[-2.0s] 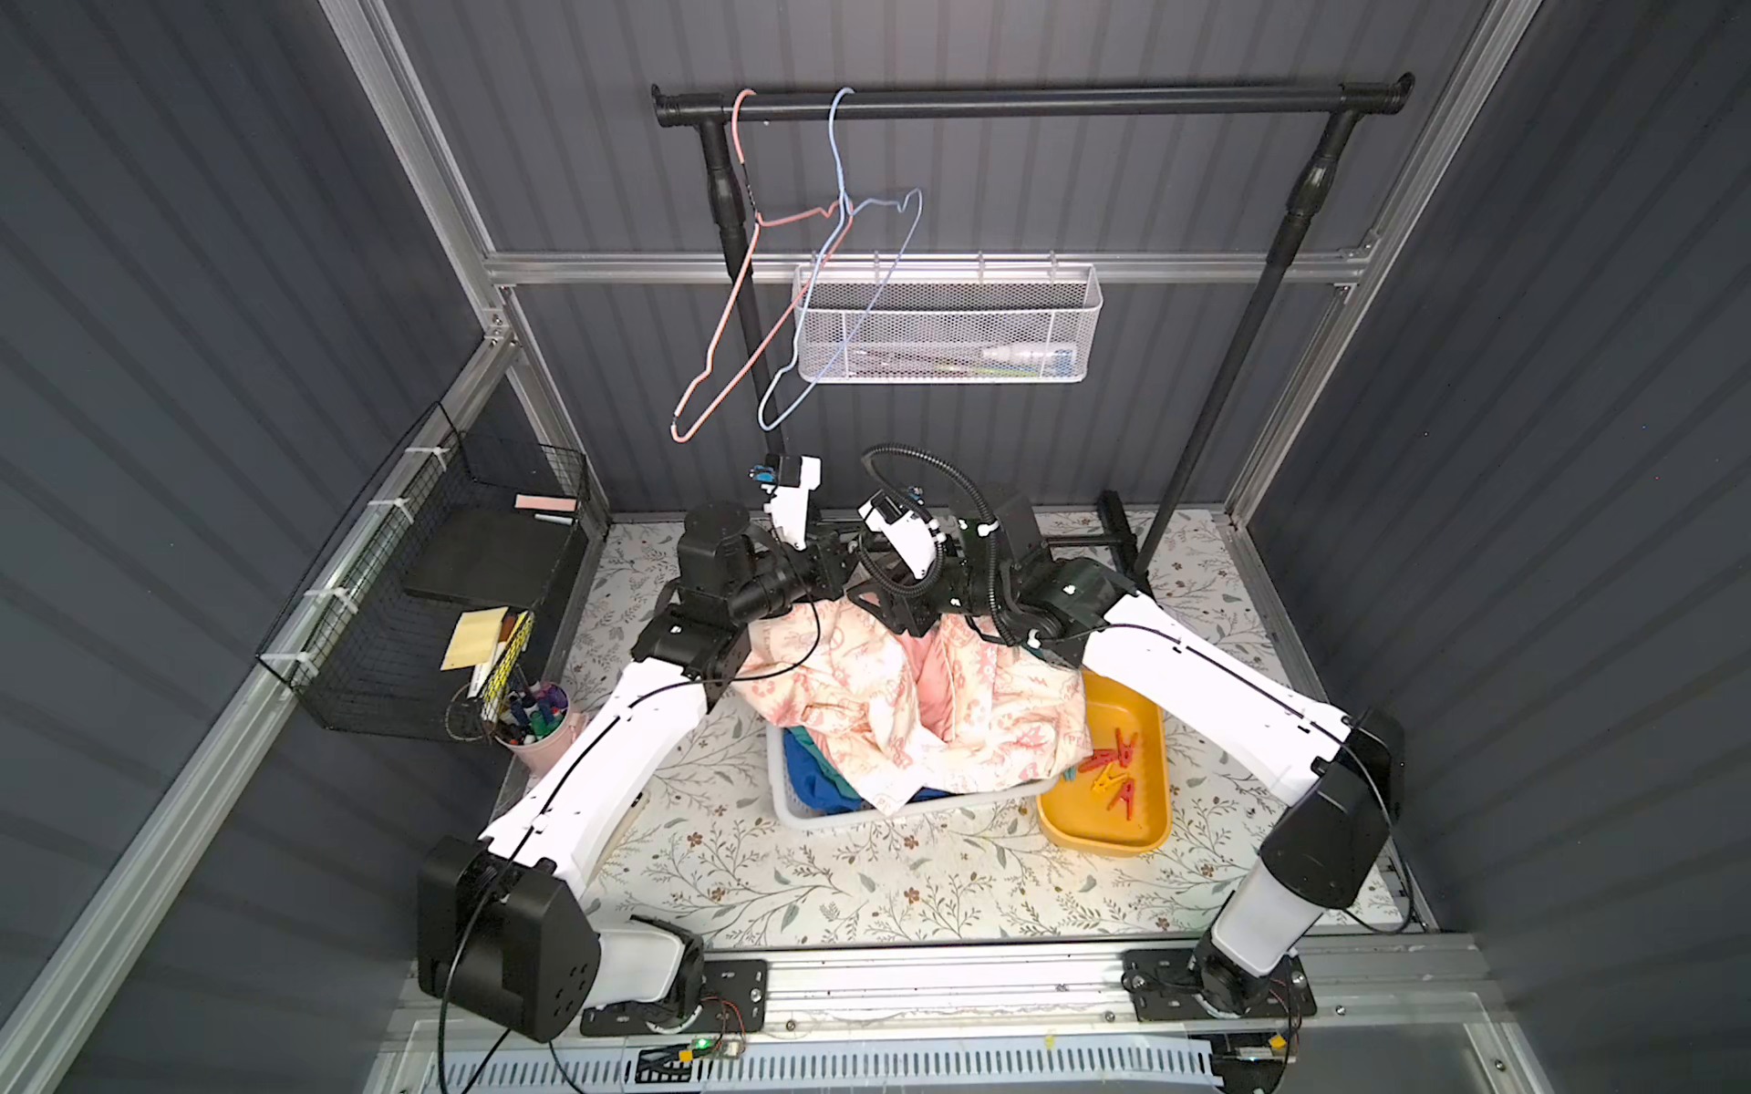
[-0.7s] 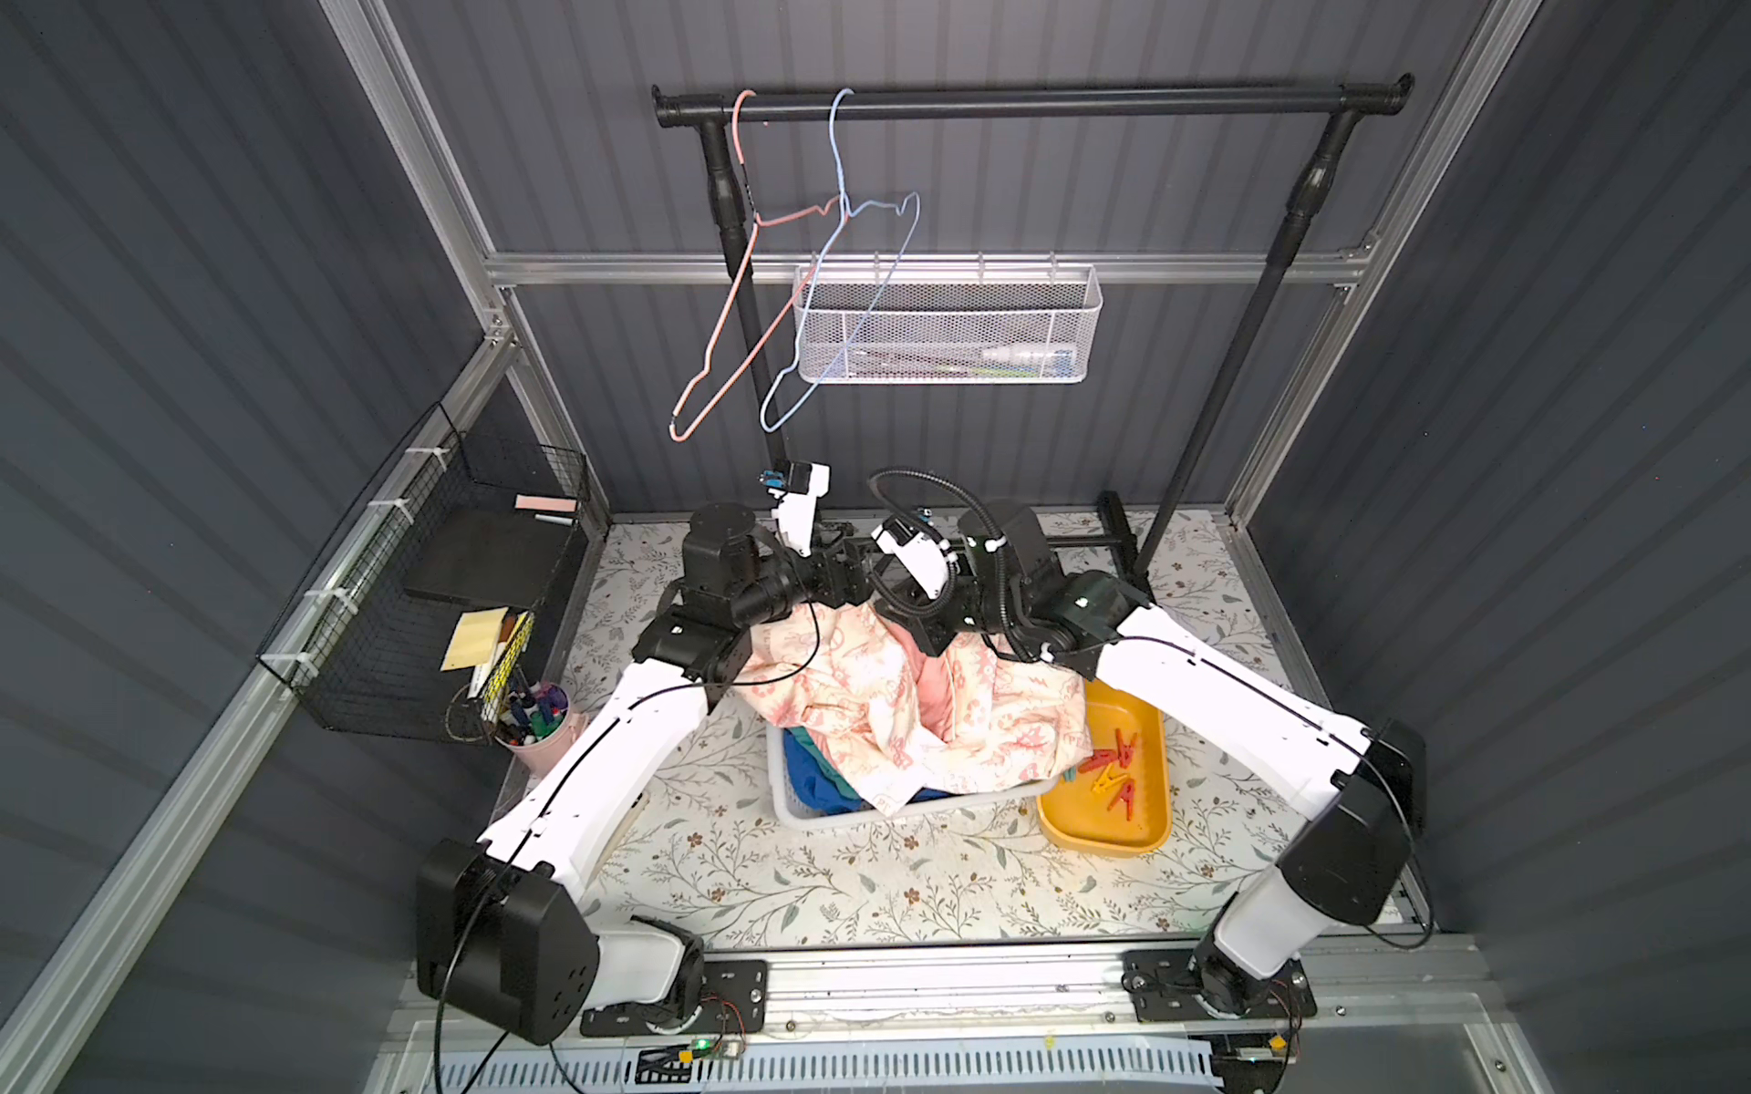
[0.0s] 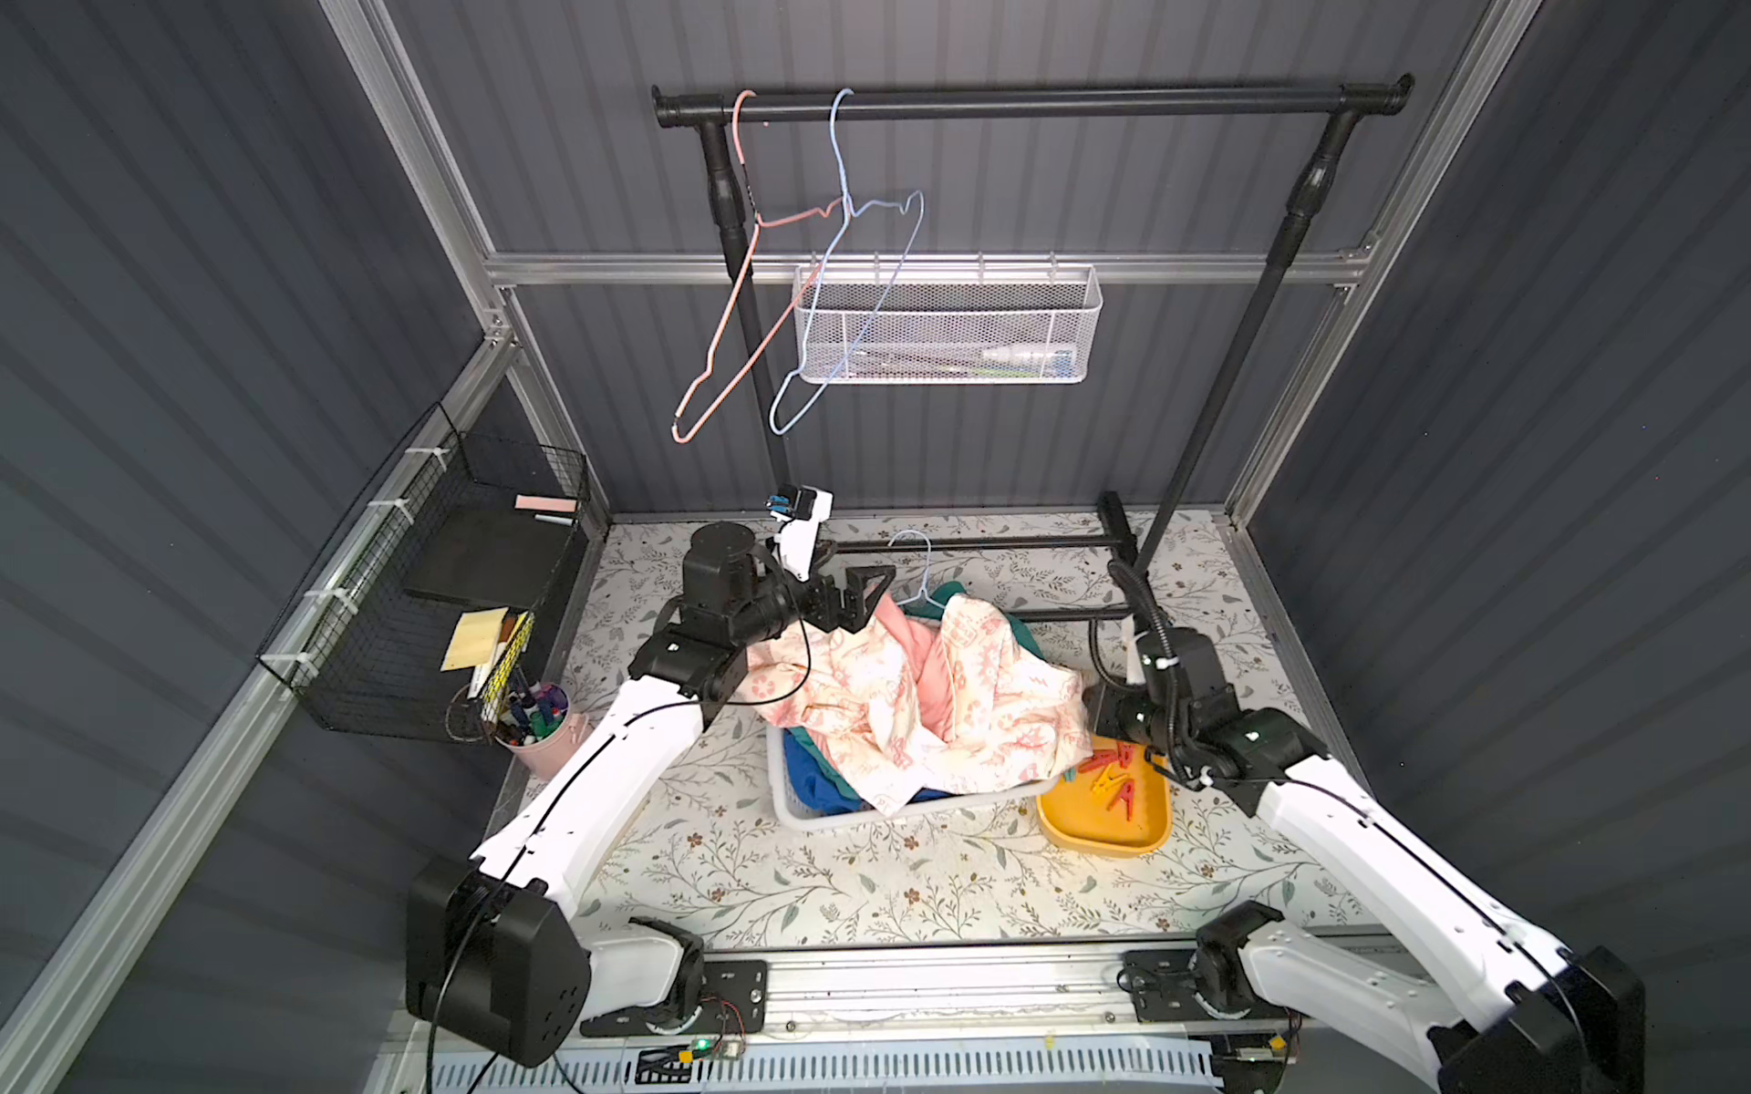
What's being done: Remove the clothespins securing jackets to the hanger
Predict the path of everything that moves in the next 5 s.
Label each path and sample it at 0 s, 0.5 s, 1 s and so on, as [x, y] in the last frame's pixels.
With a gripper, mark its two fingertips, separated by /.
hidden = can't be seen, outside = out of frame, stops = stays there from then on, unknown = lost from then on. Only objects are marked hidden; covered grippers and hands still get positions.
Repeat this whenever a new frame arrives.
robot's left gripper: [837, 543]/[893, 570] [864, 584]/[918, 612] [850, 628]/[894, 645] [850, 651]/[890, 659] [864, 659]/[905, 667] [865, 665]/[906, 674] [868, 670]/[908, 680] [870, 670]/[914, 683] [825, 544]/[895, 554] [842, 572]/[881, 577] [857, 586]/[858, 587]
robot's right gripper: [1087, 694]/[1096, 697] [1101, 712]/[1136, 729] [955, 519]/[1005, 530] [912, 556]/[960, 562] [904, 585]/[934, 589] [895, 596]/[925, 598] [894, 586]/[925, 587] [903, 591]/[907, 591] [907, 551]/[912, 551] stops

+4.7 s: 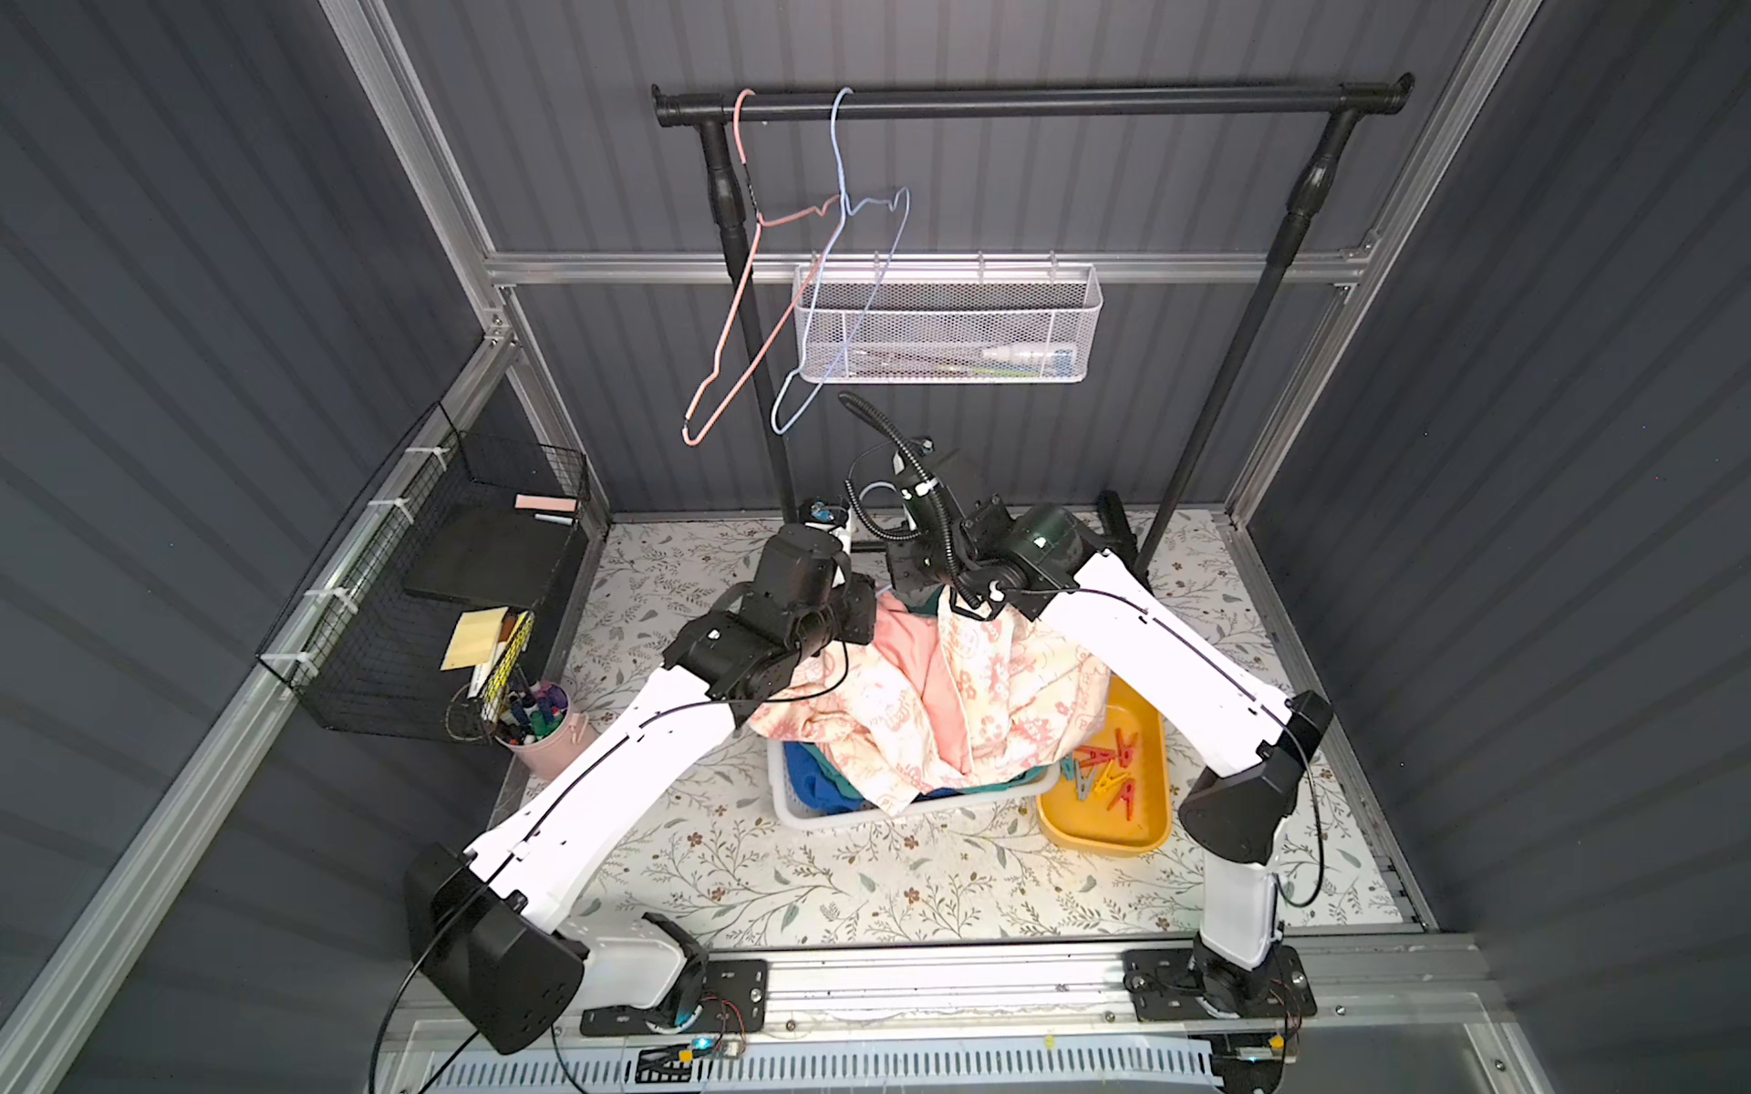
pink floral jacket: [933, 695] [930, 690] [927, 686] [925, 686] [925, 681] [923, 677] [920, 673] [916, 670] stops
light blue wire hanger: [911, 588] [934, 584] [955, 581] [958, 596] [952, 584] [945, 572] [940, 566] [936, 561] [912, 537] [889, 514] [846, 438]
robot's left gripper: [850, 578]/[872, 581] [850, 591]/[851, 591] [800, 585]/[801, 585] [782, 602]/[783, 601] [752, 606]/[802, 610] [774, 587]/[822, 603] [771, 572]/[813, 584] [791, 566]/[819, 577] [816, 575]/[818, 576] [784, 525]/[786, 525] [752, 465]/[755, 466]
robot's right gripper: [903, 543]/[908, 542] [915, 546]/[920, 545] [960, 542]/[964, 542] [983, 558]/[987, 558] [986, 546]/[990, 547] [968, 526]/[971, 528] [960, 521]/[962, 523] [958, 517]/[960, 518] [950, 509]/[963, 520] [980, 554]/[1005, 571] [968, 605]/[994, 621]

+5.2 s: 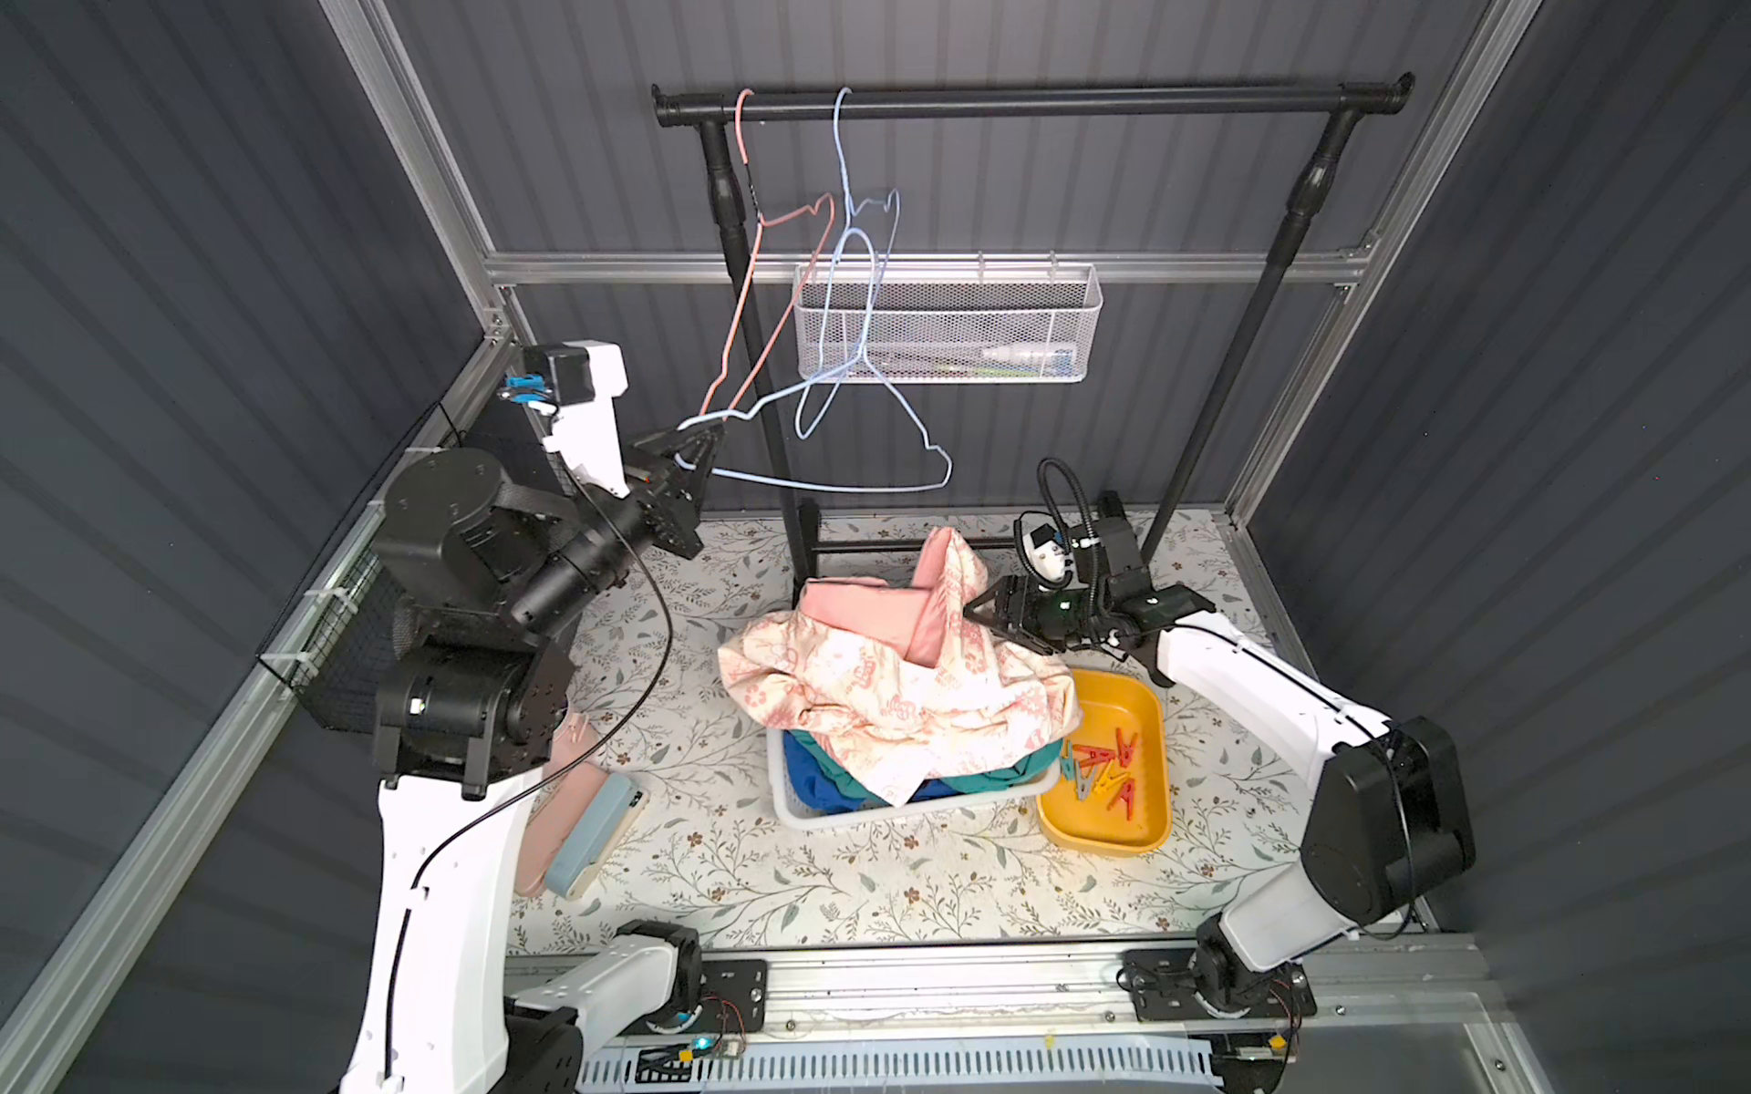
light blue wire hanger: [829, 408] [886, 429] [914, 441] [934, 453] [942, 457] [937, 468] [970, 466] [1072, 397] [1126, 279] [1031, 253] [988, 272]
robot's left gripper: [730, 434]/[732, 435] [774, 450]/[775, 451] [802, 461]/[803, 462] [805, 459]/[805, 460] [804, 463]/[805, 464] [804, 467]/[805, 467] [787, 470]/[817, 475] [765, 478]/[819, 494] [758, 507]/[816, 519] [752, 518]/[812, 533] [739, 528]/[802, 534]
robot's right gripper: [965, 611]/[992, 627] [1015, 535]/[1033, 564] [1057, 472]/[1048, 498] [1066, 480]/[1051, 506] [1070, 485]/[1057, 505] [1068, 504]/[1062, 514] [1074, 508]/[1073, 509] [1200, 452]/[1201, 453] [1278, 304]/[1281, 304] [1096, 309]/[1101, 309] [1015, 362]/[1083, 342]

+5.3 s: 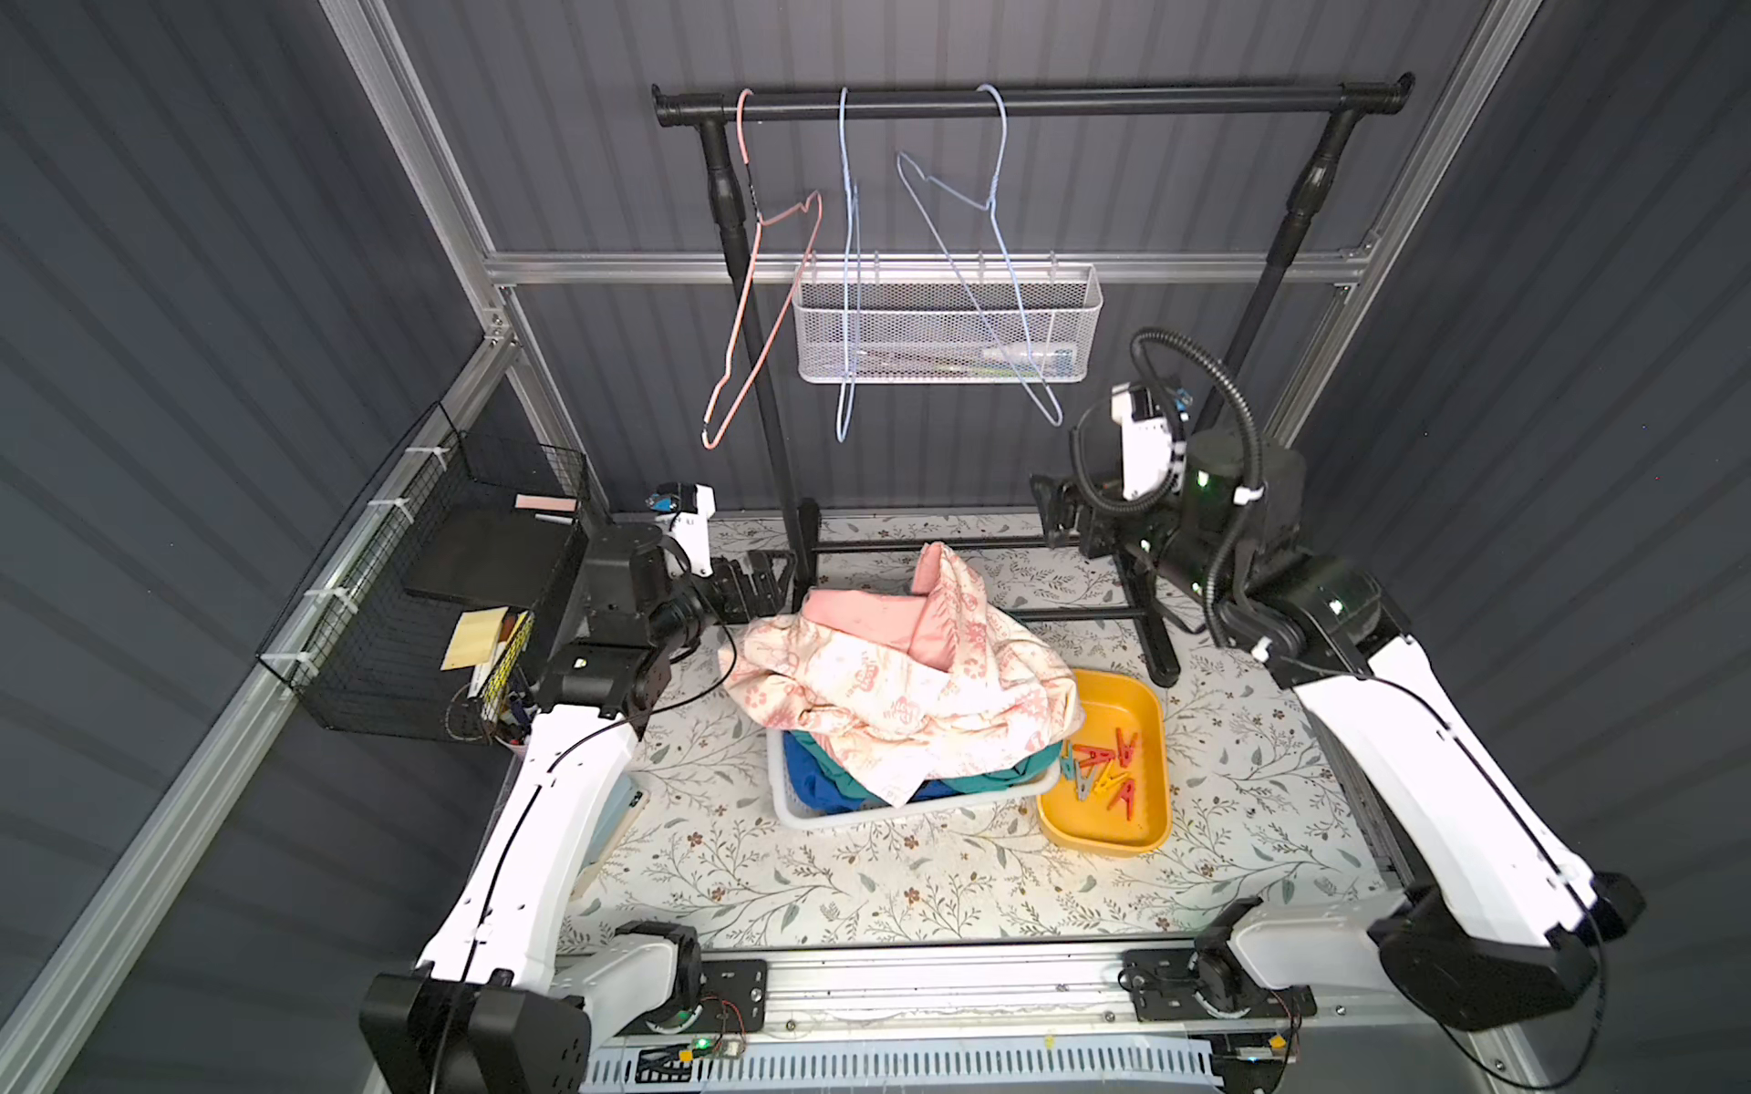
pink floral jacket: [903, 678] [913, 682] [923, 693] [928, 705] [913, 716] [912, 705] [913, 692] stops
teal jacket: [925, 714] [925, 714] [924, 713] [918, 703] [909, 684] [915, 668] [921, 655] stops
robot's left gripper: [730, 561]/[794, 558] [784, 631]/[833, 627] [874, 679]/[875, 679] [912, 720]/[913, 720] [905, 743]/[906, 743] [896, 710]/[933, 708] [834, 676]/[895, 665] [808, 589]/[877, 590] [696, 562]/[776, 549] [656, 625]/[725, 610] [646, 614]/[717, 599]
robot's right gripper: [1033, 479]/[1117, 465] [994, 611]/[1054, 630] [925, 643]/[943, 652] [912, 668]/[919, 670] [912, 709]/[923, 712] [896, 676]/[933, 689] [909, 668]/[961, 685] [930, 643]/[995, 655] [1115, 578]/[1189, 600] [1177, 649]/[1253, 668] [1145, 630]/[1215, 640]

